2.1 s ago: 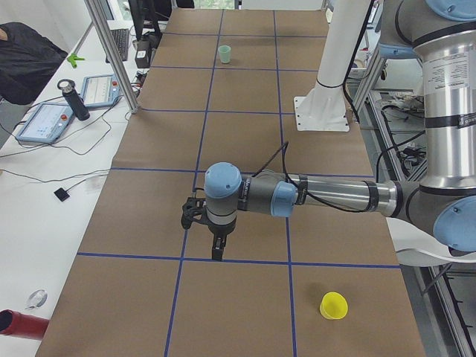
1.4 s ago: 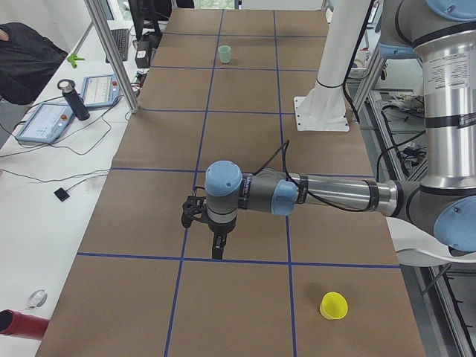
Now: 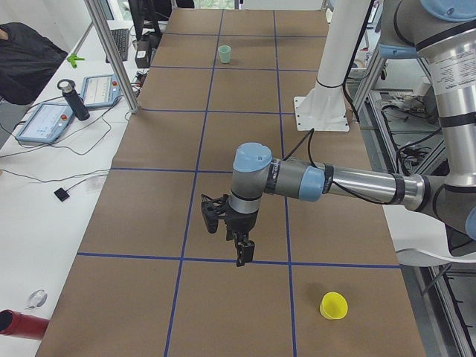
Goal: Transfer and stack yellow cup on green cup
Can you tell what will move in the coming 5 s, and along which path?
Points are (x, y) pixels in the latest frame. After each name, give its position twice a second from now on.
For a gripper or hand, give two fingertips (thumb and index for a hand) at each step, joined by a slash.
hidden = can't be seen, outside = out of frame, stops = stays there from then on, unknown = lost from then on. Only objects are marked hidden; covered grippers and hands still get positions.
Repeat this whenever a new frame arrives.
human hand on the left: (4, 32)/(7, 39) (23, 43)/(26, 50) (42, 54)/(44, 60) (54, 58)/(57, 65) (61, 58)/(65, 64) (68, 58)/(73, 62) (71, 57)/(77, 62) stops
robot's left gripper: (239, 265)/(230, 241) (246, 256)/(231, 239) (264, 259)/(243, 250) (288, 267)/(263, 268) (301, 280)/(276, 287) (310, 273)/(286, 284) (311, 277)/(290, 291) (320, 286)/(300, 302) (328, 291)/(310, 309) (336, 292)/(319, 313) (340, 294)/(324, 315)

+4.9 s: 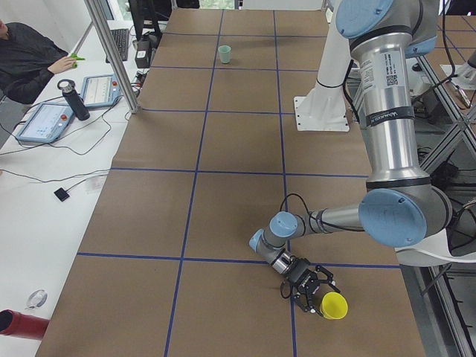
yellow cup: (333, 306) (333, 306) (334, 306) (341, 310) (348, 313) (340, 311) (318, 304) (281, 296) (244, 288) (206, 256) (178, 214)
robot's left gripper: (339, 294)/(324, 315) (343, 299)/(328, 322) (346, 302)/(332, 324) (347, 306)/(336, 324) (358, 312)/(347, 329) (360, 309)/(346, 325) (336, 307)/(319, 320) (291, 302)/(271, 310) (255, 298)/(236, 299) (213, 274)/(198, 268) (174, 229)/(166, 218)

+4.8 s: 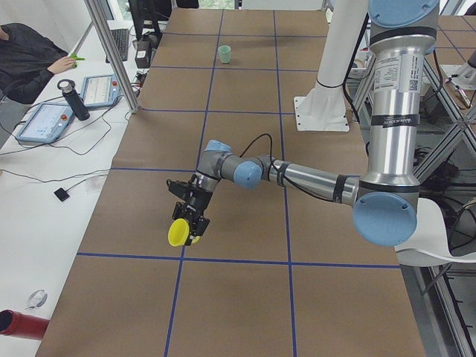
yellow cup: (182, 233) (172, 186) (173, 147) (196, 120) (219, 94) (227, 90) (234, 88) (240, 87) (243, 82) (245, 78) (246, 75)
robot's left gripper: (188, 247)/(177, 238) (165, 201)/(160, 188) (164, 155)/(165, 143) (185, 127)/(191, 116) (212, 100)/(220, 90) (227, 92)/(235, 83) (230, 91)/(239, 82) (234, 90)/(244, 83) (239, 83)/(250, 78) (239, 77)/(251, 72) (239, 75)/(251, 70)
robot's right gripper: (240, 9)/(240, 4) (238, 9)/(239, 4) (236, 9)/(237, 4) (235, 8)/(235, 4) (234, 8)/(234, 4) (224, 16)/(224, 13) (221, 38)/(221, 35) (226, 48)/(224, 46) (231, 53)/(227, 52) (235, 56)/(230, 56) (241, 61)/(235, 61)

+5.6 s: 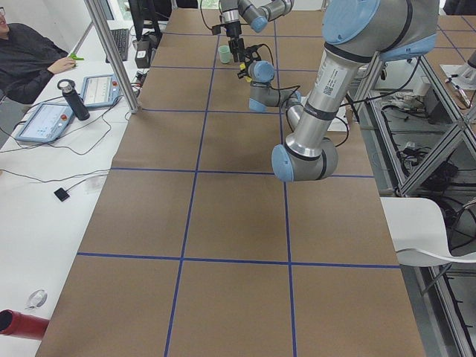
yellow cup: (247, 72) (247, 72) (247, 72) (247, 71) (247, 71) (247, 71) (247, 71) (247, 71) (247, 71) (244, 69) (240, 66)
human hand on the left: (71, 57)/(77, 62) (71, 57)/(77, 62) (71, 57)/(77, 62) (71, 57)/(76, 62) (71, 57)/(76, 62) (71, 58)/(77, 63) (63, 66)/(69, 71) (48, 81)/(52, 86) (32, 96)/(34, 101) (33, 95)/(35, 100) (38, 89)/(40, 94)
robot's right gripper: (242, 64)/(236, 64) (243, 66)/(238, 66) (245, 67)/(241, 67) (247, 69)/(244, 69) (248, 70)/(246, 70) (248, 69)/(246, 69) (248, 69)/(246, 69) (248, 69)/(247, 69) (248, 69)/(247, 69) (247, 68)/(246, 68) (244, 66)/(243, 66)

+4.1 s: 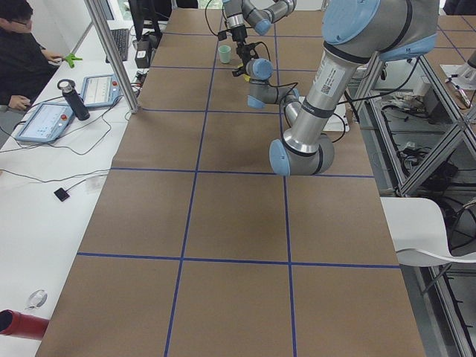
yellow cup: (247, 71) (243, 68) (239, 65) (234, 63) (224, 52) (214, 42) (219, 40) (222, 40) (223, 42) stops
human hand on the left: (28, 100)/(31, 105) (34, 94)/(36, 99) (40, 88)/(41, 93) (45, 82)/(47, 86) (56, 70)/(59, 75) (66, 59)/(71, 64) (69, 59)/(75, 64) stops
robot's left gripper: (237, 71)/(252, 64) (236, 70)/(251, 63) (236, 70)/(251, 63) (236, 72)/(251, 64) (227, 85)/(241, 76) (211, 100)/(223, 90) (201, 107)/(214, 96) (202, 110)/(214, 98) (202, 110)/(214, 99) stops
robot's right gripper: (247, 69)/(247, 69) (246, 68)/(246, 68) (243, 65)/(242, 65) (232, 59)/(232, 59) (218, 47)/(218, 47) (214, 40)/(214, 40) (218, 37)/(218, 37) (221, 38)/(221, 38) (223, 40)/(222, 40) stops

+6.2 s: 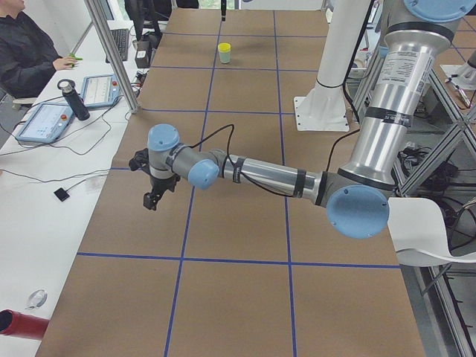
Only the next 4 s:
human hand on the left: (71, 58)/(77, 62) (71, 58)/(77, 62) (71, 58)/(77, 62) (71, 58)/(77, 62) (71, 58)/(77, 62) (71, 58)/(77, 62) (68, 47)/(74, 50) (62, 27)/(68, 28) (55, 6)/(62, 5)
robot's left gripper: (155, 207)/(172, 191) (154, 256)/(172, 235) (165, 280)/(181, 256) (169, 273)/(184, 249) (197, 263)/(208, 238) (211, 261)/(220, 235) stops
robot's right gripper: (223, 23)/(224, 17) (228, 16)/(227, 9) (231, 15)/(229, 7) (231, 13)/(230, 6) (232, 13)/(232, 7) stops

